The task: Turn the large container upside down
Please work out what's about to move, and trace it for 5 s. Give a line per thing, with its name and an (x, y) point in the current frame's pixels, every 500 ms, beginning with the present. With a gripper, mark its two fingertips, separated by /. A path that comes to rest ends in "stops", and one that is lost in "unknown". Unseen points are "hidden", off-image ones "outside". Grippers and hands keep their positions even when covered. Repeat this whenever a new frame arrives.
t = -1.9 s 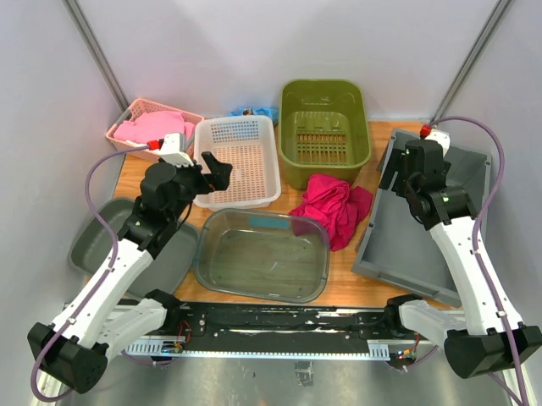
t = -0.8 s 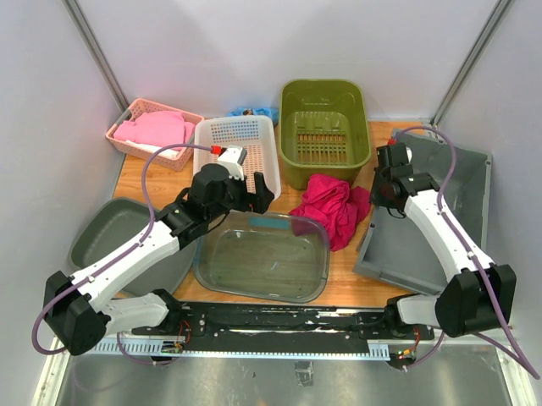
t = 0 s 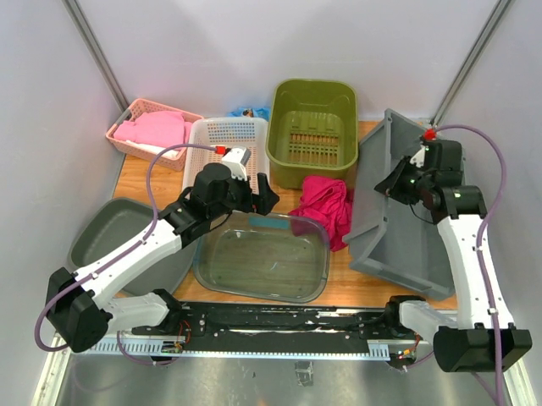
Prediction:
large grey crate: (407, 204) (403, 200) (396, 191) (396, 187) (413, 188) (430, 193) (433, 195) (425, 184) (412, 173) stops
robot's left gripper: (252, 190)/(278, 196) (256, 189)/(281, 195) (262, 188)/(286, 194) (269, 188)/(292, 195) (275, 188)/(297, 196) (283, 187)/(303, 195) (324, 183)/(342, 195) (364, 194)/(380, 204) (367, 179)/(385, 191) (347, 162)/(367, 172) (358, 165)/(376, 174)
robot's right gripper: (378, 187)/(380, 188) (392, 179)/(394, 181) (386, 166)/(387, 168) (401, 161)/(406, 169) (429, 169)/(445, 184) (459, 183)/(484, 204) (457, 186)/(486, 208) (445, 176)/(472, 195) (412, 169)/(429, 182) (423, 176)/(444, 194) (447, 184)/(453, 190)

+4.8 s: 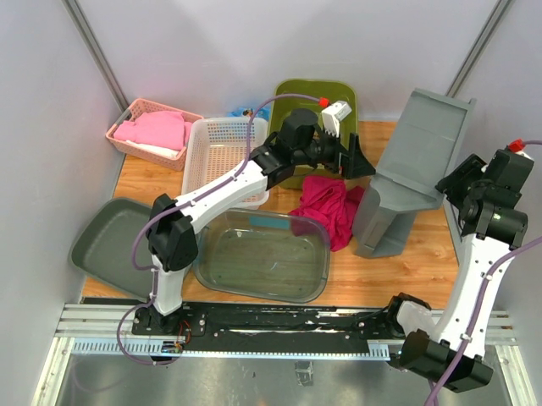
large grey crate: (410, 171) (415, 172) (422, 173) (426, 175) (409, 193) (407, 215) (415, 222) (415, 219) (417, 213) (415, 176) (414, 168)
robot's left gripper: (356, 161)/(374, 171) (364, 172)/(381, 181) (387, 181)/(400, 191) (403, 184)/(414, 194) (428, 217)/(433, 230) (431, 222)/(435, 236) (363, 192)/(377, 205) (338, 229)/(355, 241) (345, 249)/(359, 260) (359, 244)/(373, 255) (344, 202)/(361, 216)
robot's right gripper: (443, 182)/(459, 195) (451, 188)/(453, 190) (457, 191)/(459, 193) (469, 198)/(472, 201) (461, 199)/(476, 215) (473, 210)/(490, 229) (408, 211)/(426, 222) (419, 221)/(433, 230) (430, 200)/(437, 205) (426, 161)/(432, 164) (429, 151)/(444, 160)

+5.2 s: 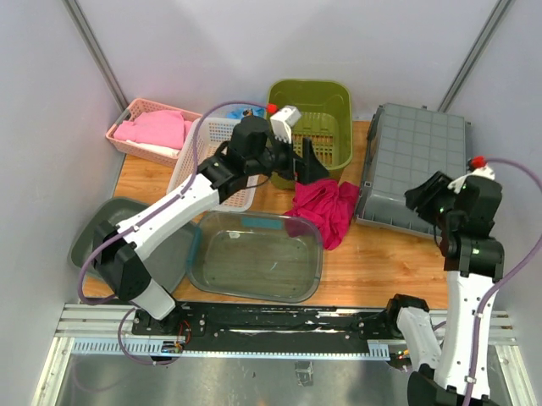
olive green basket: (307, 134) (307, 134) (307, 134) (307, 134) (307, 134) (307, 134) (307, 134) (314, 133) (303, 134) (285, 130) (308, 133)
robot's left gripper: (307, 165)/(329, 173) (275, 160)/(299, 162) (271, 165)/(296, 167) (268, 164)/(293, 167) (264, 167)/(290, 169) (224, 158)/(250, 152) (199, 176)/(223, 163) (203, 178)/(226, 167) (215, 176)/(236, 166) (227, 174)/(245, 167) (236, 164)/(255, 157)
robot's right gripper: (407, 192)/(421, 200) (396, 221)/(409, 231) (423, 218)/(437, 228) (366, 194)/(382, 199) (361, 198)/(377, 200) (313, 157)/(331, 156) (255, 148)/(275, 143) (270, 150)/(272, 149) (288, 131)/(290, 132) (299, 118)/(299, 119) (330, 130)/(331, 132)

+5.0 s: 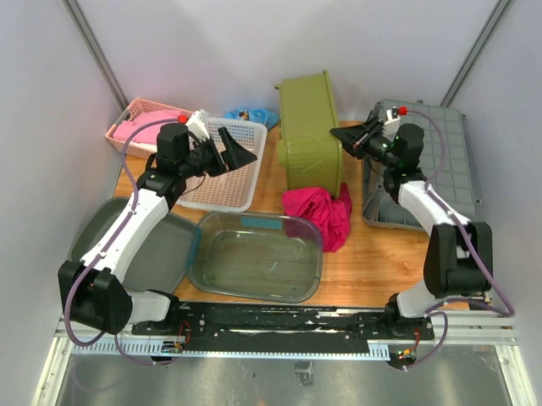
olive green basket: (310, 134) (319, 136) (320, 136) (323, 136) (321, 134) (312, 133) (317, 137) (322, 145) stops
white perforated basket: (218, 164) (218, 164) (218, 164) (218, 164) (218, 164) (218, 164) (218, 164) (218, 164) (218, 164) (221, 161) (254, 146)
magenta cloth: (319, 216) (321, 217) (321, 217) (321, 217) (316, 216) (300, 210) (295, 208) stops
robot's left gripper: (237, 163)/(255, 157) (256, 162)/(275, 157) (278, 162)/(291, 160) (294, 158)/(294, 158) (300, 144)/(300, 144) (315, 138)/(315, 138) (330, 141)/(333, 141) (307, 125)/(330, 127) (247, 178)/(271, 181) (255, 183)/(256, 183) (256, 144)/(257, 144)
robot's right gripper: (332, 130)/(333, 133) (346, 137)/(352, 143) (346, 138)/(352, 144) (344, 139)/(349, 144) (351, 137)/(354, 140) (349, 157)/(357, 163) (362, 158)/(377, 168) (376, 160)/(395, 166) (372, 182)/(391, 188) stops

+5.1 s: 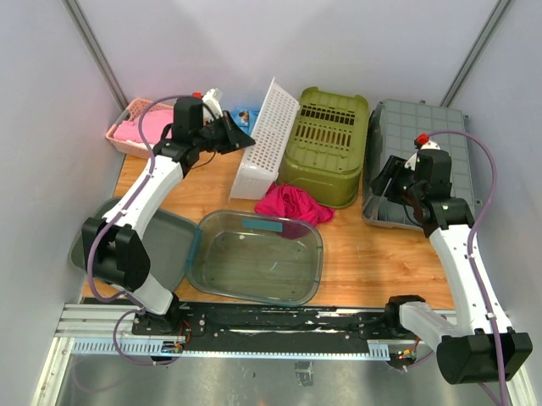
white perforated basket: (263, 142) (257, 141) (252, 151) (247, 161) (246, 166) stops
clear teal tub: (255, 258) (255, 258) (255, 258) (255, 258) (255, 258) (262, 258) (273, 260) (272, 261) (255, 260) stops
robot's left gripper: (253, 142)/(254, 141) (237, 140)/(237, 140) (218, 135)/(219, 135) (208, 175)/(210, 174) (189, 167)/(208, 156) (190, 176)/(217, 170) (192, 210)/(220, 204) (226, 228)/(253, 227) (238, 237)/(266, 234) (293, 249)/(323, 251) (311, 257)/(329, 259)
robot's right gripper: (372, 183)/(390, 189) (372, 183)/(390, 189) (372, 183)/(390, 188) (370, 183)/(389, 188) (308, 226)/(322, 215) (300, 252)/(317, 241) (337, 253)/(358, 248) (335, 258)/(356, 259) (306, 253)/(324, 255) (372, 211)/(393, 220) (380, 209)/(401, 219)

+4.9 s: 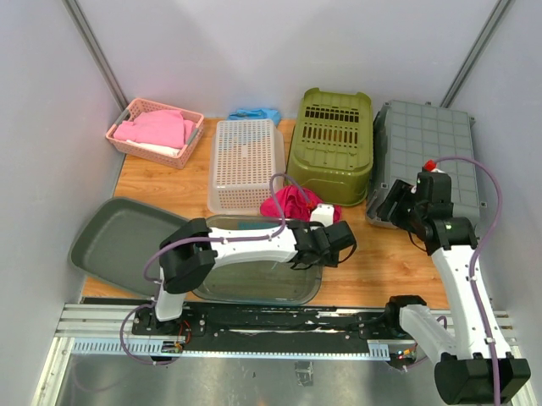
clear teal tub: (255, 260) (261, 251) (288, 240) (312, 228) (333, 257) (318, 263) (298, 271) (292, 279) (294, 275) (296, 270) (296, 266)
robot's left gripper: (309, 255)/(330, 258) (322, 261)/(322, 261) (357, 232)/(359, 232) (337, 208)/(338, 207) (343, 236)/(343, 235) (313, 228)/(313, 226) (269, 254)/(269, 236) (234, 263)/(247, 243) (242, 243)/(265, 226) (237, 239)/(261, 222) (238, 231)/(264, 216)
robot's right gripper: (380, 209)/(401, 219) (381, 209)/(402, 218) (387, 201)/(408, 211) (400, 188)/(420, 199) (402, 191)/(423, 203) (403, 194)/(424, 206) (400, 198)/(421, 210) (377, 216)/(395, 225) (366, 227)/(383, 234) (359, 239)/(375, 246) (358, 243)/(373, 250)

